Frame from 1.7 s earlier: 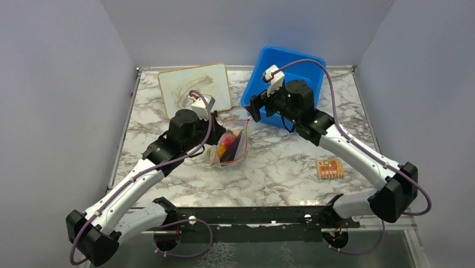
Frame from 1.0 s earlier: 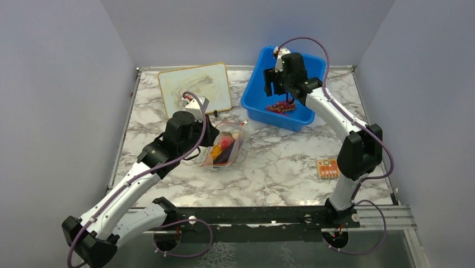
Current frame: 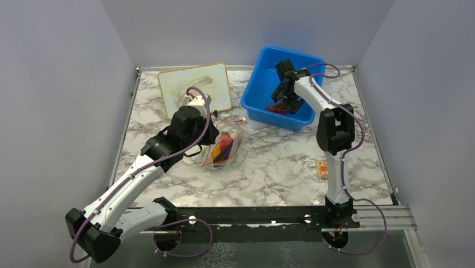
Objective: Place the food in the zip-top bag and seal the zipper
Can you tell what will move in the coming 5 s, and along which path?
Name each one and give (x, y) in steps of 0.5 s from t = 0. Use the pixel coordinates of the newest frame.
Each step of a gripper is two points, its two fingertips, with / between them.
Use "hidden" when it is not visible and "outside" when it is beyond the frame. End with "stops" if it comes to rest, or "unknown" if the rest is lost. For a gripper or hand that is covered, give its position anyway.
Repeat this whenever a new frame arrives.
bunch of red grapes: (280, 108) (280, 107) (279, 104) (277, 94) (278, 76) (279, 68) (269, 88) (258, 108) (245, 125) (234, 138) (230, 144)
robot's left gripper: (218, 131)/(218, 131) (217, 133)/(217, 133) (218, 132)/(218, 132) (217, 132)/(217, 132) (218, 128)/(218, 128) (222, 122)/(222, 122) (220, 130)/(220, 130) (221, 131)/(221, 131) (222, 131)/(222, 131) stops
robot's right gripper: (277, 103)/(291, 113) (276, 97)/(288, 107) (281, 101)/(286, 106) (282, 85)/(286, 87) (284, 71)/(288, 72) (282, 64)/(286, 64) (269, 89)/(273, 89) (265, 100)/(268, 100) (244, 122)/(247, 123) (237, 130)/(239, 130) (233, 132)/(235, 132)

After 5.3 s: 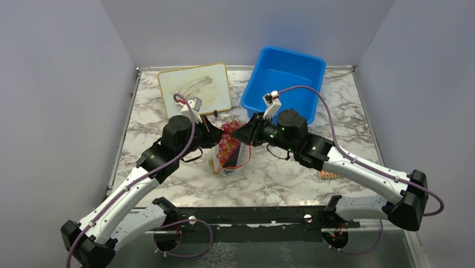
bunch of red grapes: (229, 141) (230, 137) (233, 147) (232, 150) (231, 154) (230, 158) (229, 159) stops
robot's left gripper: (226, 132)/(226, 132) (226, 132)/(226, 132) (226, 133)/(226, 133) (226, 133)/(226, 133) (227, 133)/(227, 133) (227, 134)/(227, 134) (227, 135)/(227, 135) (227, 140)/(227, 140) (225, 142)/(225, 142) stops
robot's right gripper: (232, 133)/(234, 132) (234, 129)/(236, 129) (236, 138)/(239, 137) (234, 144)/(238, 143) (231, 149)/(236, 148) (226, 148)/(237, 147) (235, 140)/(245, 134) (252, 130)/(264, 121) (271, 106)/(285, 102) (302, 96)/(315, 99) (310, 90)/(324, 94)

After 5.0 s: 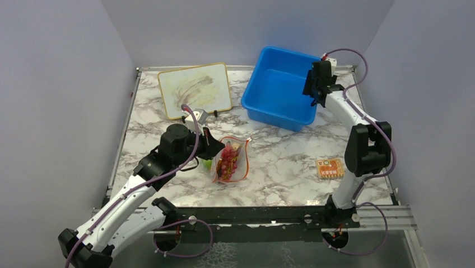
blue plastic bin: (284, 87) (284, 87) (300, 90) (316, 91) (315, 89) (313, 93) stops
red chili pepper: hidden hidden (276, 111) (281, 102) (281, 101) (280, 103) (280, 103) (280, 103) (280, 103) (280, 103) (281, 99)
robot's right gripper: (310, 90)/(324, 94) (310, 94)/(318, 96) (311, 108)/(313, 112) (315, 119)/(315, 123) (313, 117)/(313, 121) (309, 115)/(307, 125) (311, 105)/(313, 124) (291, 84)/(307, 90) (275, 92)/(290, 90) (276, 102)/(287, 100) (281, 102)/(284, 101)

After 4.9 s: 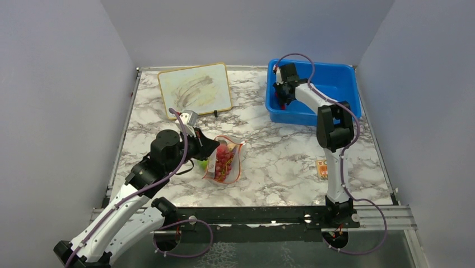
bunch of red grapes: (223, 163) (223, 163) (225, 163) (228, 163) (230, 161) (230, 158) (231, 162) (232, 167) stops
red chili pepper: (281, 101) (285, 87) (287, 82) (279, 95) (266, 120) (252, 136) (239, 148) (231, 153) (231, 157) stops
robot's left gripper: (219, 142)/(219, 142) (219, 142)/(219, 142) (220, 142)/(220, 142) (222, 141)/(222, 141) (224, 139)/(224, 139) (225, 136)/(225, 136) (228, 138)/(228, 138) (231, 141)/(231, 141) stops
robot's right gripper: (280, 103)/(283, 102) (285, 85)/(288, 84) (287, 80)/(290, 79) (278, 84)/(281, 83) (263, 118)/(265, 116) (250, 133)/(250, 129) (236, 149)/(235, 145) (230, 152)/(228, 148) (233, 155)/(231, 151) (233, 156)/(232, 153) (235, 159)/(230, 152)

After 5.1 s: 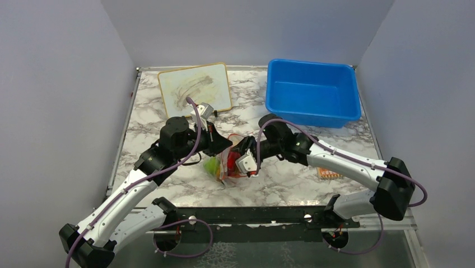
clear zip-top bag with orange zipper: (226, 161) (230, 161) (232, 160) (231, 161) (231, 160) (232, 159) (237, 156) (242, 154) (242, 153) (242, 154) (240, 157)
bunch of red grapes: (233, 168) (235, 167) (232, 165) (232, 165) (232, 165) (234, 163) (236, 162) stops
red chili pepper: (232, 161) (232, 160) (232, 157) (231, 157) (231, 157) (233, 155) (237, 154) stops
robot's left gripper: (232, 142)/(232, 142) (232, 142)/(232, 142) (231, 141)/(231, 141) (231, 142)/(231, 142) (232, 142)/(232, 142) (227, 134)/(231, 139) (238, 127)/(244, 146) (244, 124)/(249, 145) (241, 119)/(248, 144) (246, 125)/(249, 146) (246, 138)/(246, 138)
robot's right gripper: (235, 160)/(230, 151) (239, 158)/(235, 145) (251, 141)/(248, 127) (257, 149)/(254, 137) (253, 150)/(250, 142) (253, 141)/(252, 140) (250, 129)/(250, 127) (247, 133)/(247, 131) (247, 135)/(247, 133) (247, 137)/(247, 135) (249, 139)/(249, 134)

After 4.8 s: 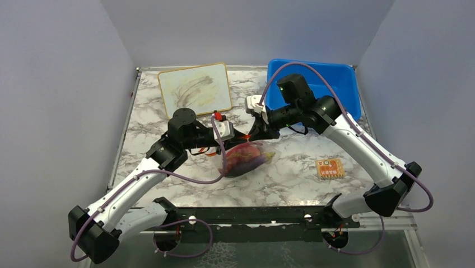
clear zip-top bag with orange zipper: (241, 155) (239, 158) (238, 161) (237, 161) (237, 161) (237, 162) (237, 163) (238, 163) (239, 164) (245, 164) (247, 164)
robot's left gripper: (247, 135)/(247, 139) (244, 140)/(244, 140) (243, 145)/(243, 146) (243, 140)/(244, 150) (245, 139)/(246, 143) (244, 141)/(244, 142) (242, 144)/(242, 144) (241, 146)/(241, 146) stops
robot's right gripper: (249, 138)/(249, 136) (255, 154)/(255, 135) (247, 149)/(248, 135) (244, 143)/(244, 142) (242, 143)/(242, 142) (243, 144)/(243, 143) (245, 145)/(244, 144) (244, 154)/(242, 140) (237, 145)/(237, 144) (244, 148)/(244, 147) (246, 150)/(246, 145)

